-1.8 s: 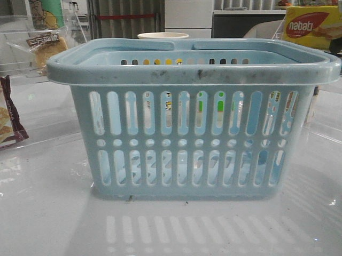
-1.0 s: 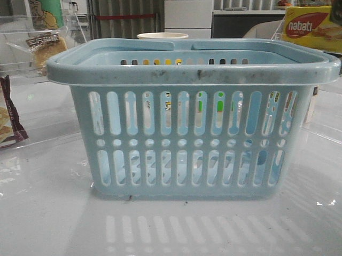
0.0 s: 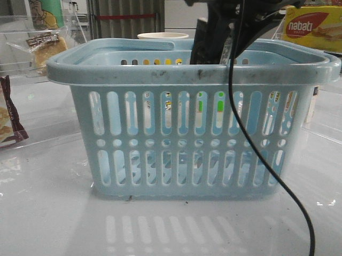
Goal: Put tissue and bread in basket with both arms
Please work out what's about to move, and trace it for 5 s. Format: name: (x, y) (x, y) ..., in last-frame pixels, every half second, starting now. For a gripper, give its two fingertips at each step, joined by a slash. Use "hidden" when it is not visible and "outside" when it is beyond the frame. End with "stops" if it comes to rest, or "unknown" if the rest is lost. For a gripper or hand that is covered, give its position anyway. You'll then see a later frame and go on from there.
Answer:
black tissue pack: (211, 47) (253, 156) (238, 164) (227, 171) stops
bread in clear wrapper: (48, 52) (48, 52) (48, 52) (48, 52) (48, 52) (48, 52) (48, 52) (48, 52) (47, 46) (41, 33) (84, 21)
left gripper: outside outside outside outside outside outside outside (16, 58)/(55, 54) (24, 55)/(51, 50) (33, 36)/(38, 32) outside
right gripper: (208, 64)/(228, 61) (185, 68)/(227, 67) outside outside outside outside outside outside outside outside outside

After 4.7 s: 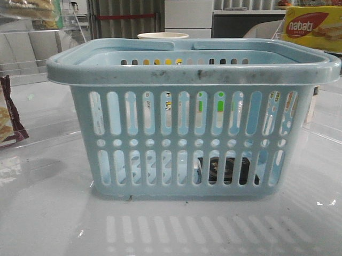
bread in clear wrapper: (28, 4) (123, 33) (177, 63) (170, 109) (163, 144) stops
left gripper: outside outside (162, 67)/(169, 63) (157, 82)/(171, 79) (152, 80)/(173, 77) outside outside outside outside outside outside

